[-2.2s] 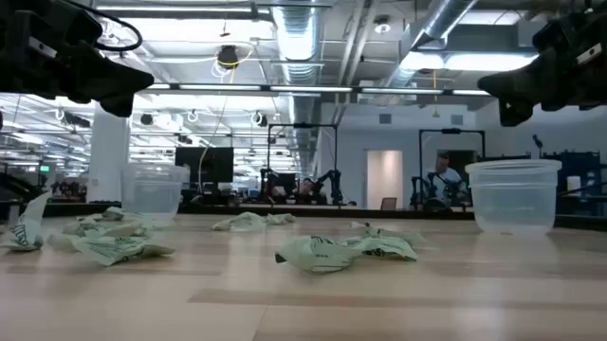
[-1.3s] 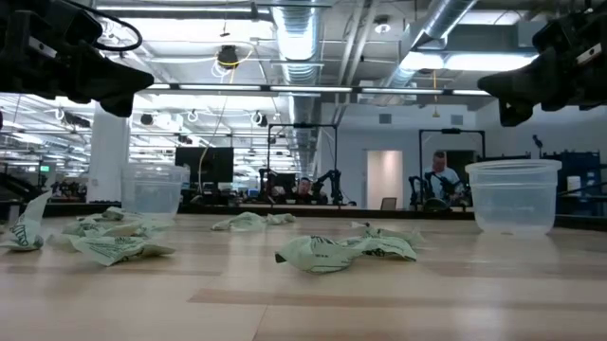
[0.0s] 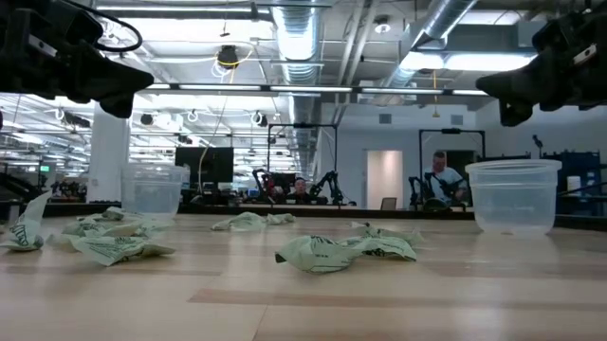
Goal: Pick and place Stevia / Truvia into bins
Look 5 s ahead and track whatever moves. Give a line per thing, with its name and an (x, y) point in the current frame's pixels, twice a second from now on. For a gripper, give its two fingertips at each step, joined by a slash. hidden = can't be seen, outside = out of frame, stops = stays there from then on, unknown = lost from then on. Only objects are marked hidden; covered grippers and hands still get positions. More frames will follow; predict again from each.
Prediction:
clear plastic tub: (153, 193) (153, 193) (153, 193) (153, 193) (153, 193) (151, 194) (151, 194) (160, 194) (170, 193) (181, 192) (199, 192)
robot's left gripper: (151, 79)/(151, 79) (148, 38)/(148, 38) (142, 19)/(142, 19) (179, 71)/(179, 71) (177, 121)/(177, 121) (149, 181)/(149, 181) (164, 165)/(164, 165) (156, 152)/(156, 152) (171, 187)/(171, 187) (188, 190)/(188, 190) (216, 182)/(216, 182)
robot's right gripper: (477, 84)/(477, 84) outside outside outside stops

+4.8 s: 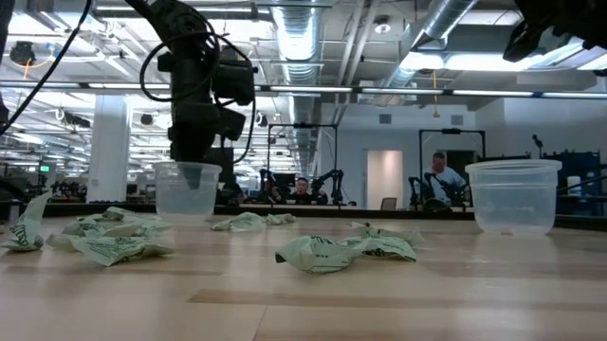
clear plastic tub: (187, 192) (218, 192) stops
robot's left gripper: (194, 187)/(194, 187) (237, 168)/(237, 168) (227, 175)/(227, 175) (208, 172)/(208, 172) (163, 136)/(163, 136) (143, 151)/(143, 150) (139, 167)/(139, 167) (124, 198)/(124, 201) (113, 209)/(115, 210) (121, 207)/(122, 209) (122, 209)/(121, 209)

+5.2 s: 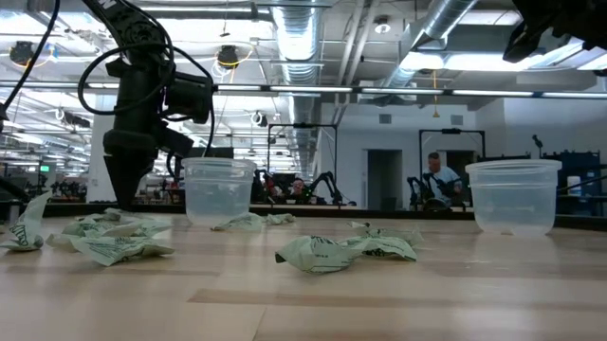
crumpled green sweetener packet: (121, 216) (121, 216) (122, 216) (125, 214) (131, 207) (138, 199) (150, 190) (181, 174) (213, 158) (211, 190) (205, 216)
robot's left gripper: (124, 209)/(122, 209) (128, 204)/(124, 209) (128, 209)/(124, 211) (129, 209)/(124, 212) (135, 213)/(129, 218) (132, 216)/(131, 216) (155, 181)/(155, 181) (221, 112)/(221, 112) (222, 155)/(222, 155) (219, 161)/(220, 159) (179, 138)/(185, 135)

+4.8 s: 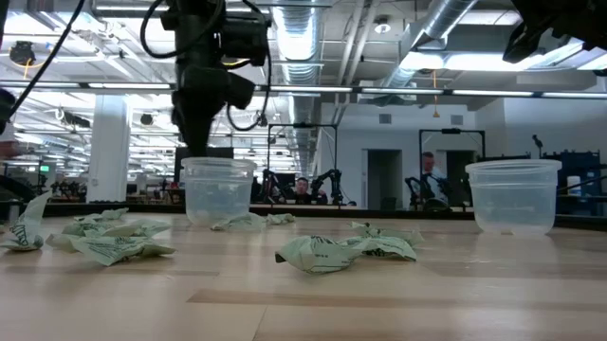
crumpled green sweetener packet: (113, 215) (113, 215) (113, 215) (113, 215) (111, 216) (129, 204) (209, 127) (232, 133) (223, 188) (218, 212) (218, 212)
robot's left gripper: (194, 159)/(198, 155) (144, 145)/(159, 145) (106, 198)/(126, 199) (103, 213)/(124, 213) (103, 220)/(121, 220) (129, 213)/(130, 213) (212, 134)/(212, 134) (231, 140)/(231, 140) (219, 160)/(220, 158) (188, 151)/(195, 148) (116, 169)/(128, 173)

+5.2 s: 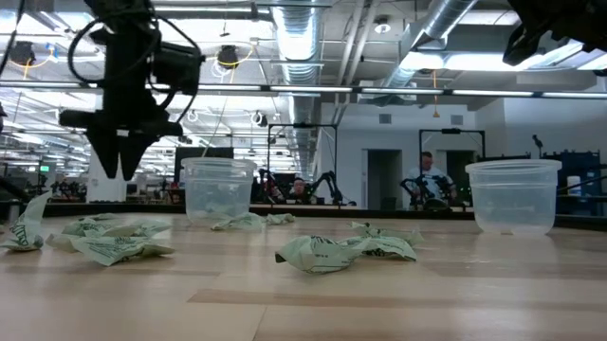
crumpled green sweetener packet: (97, 220) (97, 220) (97, 220) (97, 220) (106, 212) (149, 172) (193, 133) (228, 109) (223, 148) (219, 192) (218, 203)
robot's left gripper: (110, 178)/(124, 180) (92, 202)/(108, 203) (92, 210)/(107, 211) (92, 211)/(107, 211) (86, 222)/(100, 224) (101, 223)/(101, 223) (174, 168)/(174, 168) (227, 117)/(227, 117) (225, 152)/(225, 152) (235, 145)/(237, 139) (250, 125)/(258, 120)

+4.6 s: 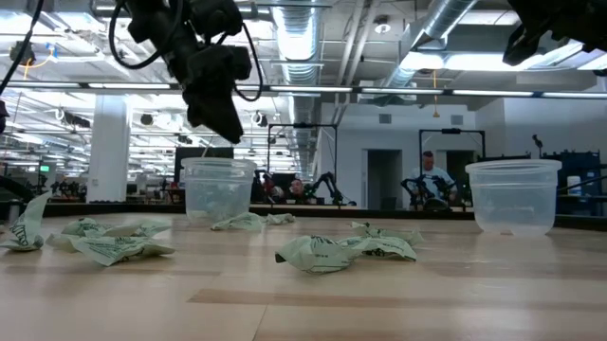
crumpled green sweetener packet: (284, 219) (284, 219) (284, 219) (284, 219) (284, 219) (284, 219) (284, 219) (284, 219) (293, 206) (282, 139) (243, 112)
robot's left gripper: (239, 140)/(242, 133) (256, 130)/(264, 124) (285, 172)/(293, 169) (277, 197)/(289, 198) (280, 206)/(293, 207) (280, 212)/(294, 212) (280, 213)/(294, 213) (281, 221)/(295, 222) (290, 217)/(290, 217) (280, 141)/(280, 141) (238, 116)/(238, 116)

